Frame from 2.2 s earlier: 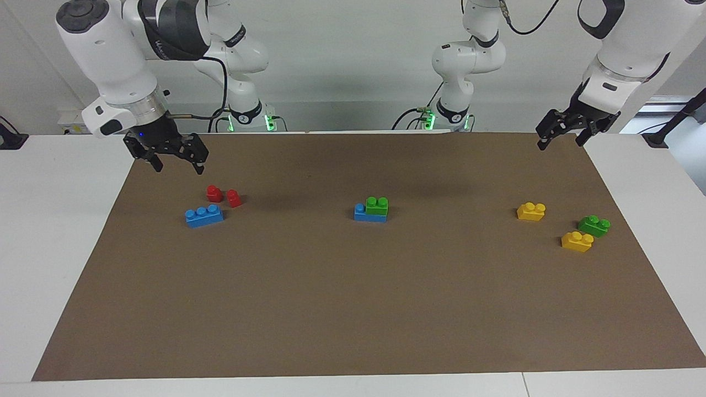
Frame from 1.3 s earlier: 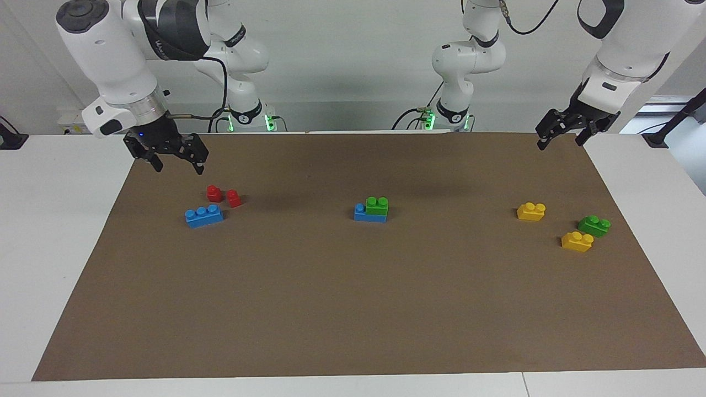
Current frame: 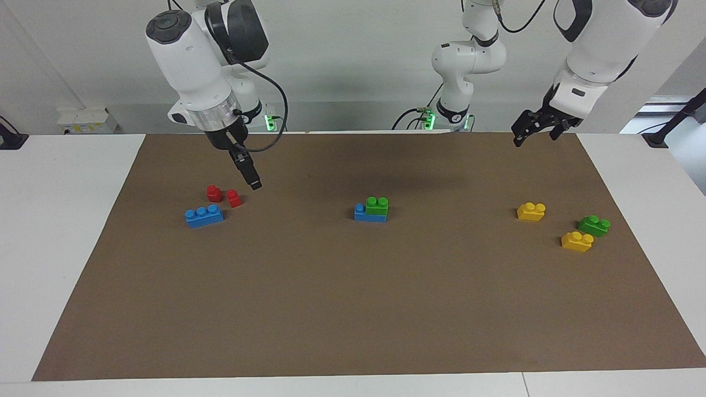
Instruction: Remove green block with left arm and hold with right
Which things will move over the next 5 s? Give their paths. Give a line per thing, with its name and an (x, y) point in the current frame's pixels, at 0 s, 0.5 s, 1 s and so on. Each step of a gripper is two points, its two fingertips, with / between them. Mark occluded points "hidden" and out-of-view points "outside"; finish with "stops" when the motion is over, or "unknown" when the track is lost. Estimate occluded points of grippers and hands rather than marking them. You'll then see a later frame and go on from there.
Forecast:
robot's left gripper: (518, 144)/(552, 137) (489, 144)/(517, 132) (446, 148)/(464, 129) (423, 157)/(430, 135) (402, 170)/(404, 147) (395, 195)/(393, 171) (393, 207)/(388, 183) (390, 215)/(384, 191) (388, 219)/(382, 195) (387, 220)/(382, 196) (382, 215)/(379, 201)
robot's right gripper: (246, 164)/(258, 187) (276, 174)/(278, 201) (298, 189)/(302, 216) (327, 201)/(331, 227) (342, 198)/(346, 223) (355, 200)/(359, 225) (355, 201)/(358, 225) (356, 200)/(360, 223) (358, 206)/(360, 222) stops

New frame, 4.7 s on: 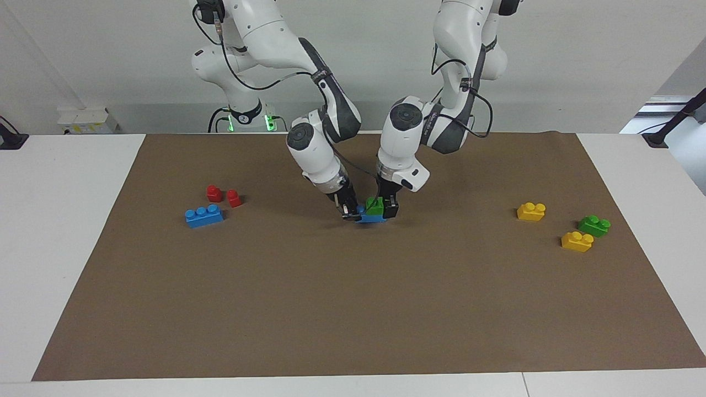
green block: (376, 206) (377, 206) (382, 204) (408, 201) (460, 205) (504, 217) (516, 232) (520, 243) stops
long blue block: (370, 215) (371, 215) (371, 216) (360, 222) (312, 228) (255, 231) (235, 236) stops
robot's left gripper: (386, 219)/(382, 197) (381, 214)/(379, 205) (383, 212)/(381, 204) (412, 205)/(409, 195) (473, 215)/(471, 205) (516, 223)/(515, 214) (530, 239)/(531, 230) (528, 252)/(530, 243) (527, 256)/(532, 243) (532, 250)/(547, 231) (531, 218)/(558, 206)
robot's right gripper: (358, 211)/(359, 220) (358, 211)/(359, 220) (358, 212)/(359, 221) (353, 219)/(354, 227) (304, 225)/(305, 234) (234, 230)/(234, 240) (221, 237)/(221, 247) (221, 238)/(221, 248) (212, 224)/(213, 246) (191, 195)/(196, 222) (166, 162)/(186, 178)

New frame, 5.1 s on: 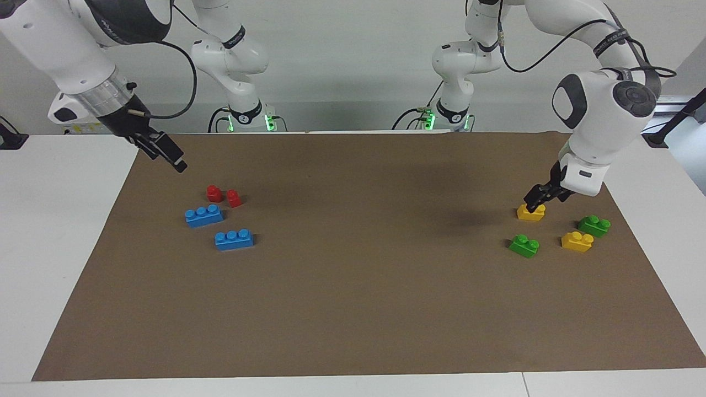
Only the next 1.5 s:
robot's left gripper: (532, 210)/(561, 199) (532, 158)/(564, 152) (532, 144)/(566, 140) (531, 143)/(565, 139)
robot's right gripper: (157, 157)/(183, 169) (131, 156)/(170, 158) (139, 157)/(179, 159) (142, 155)/(182, 156)

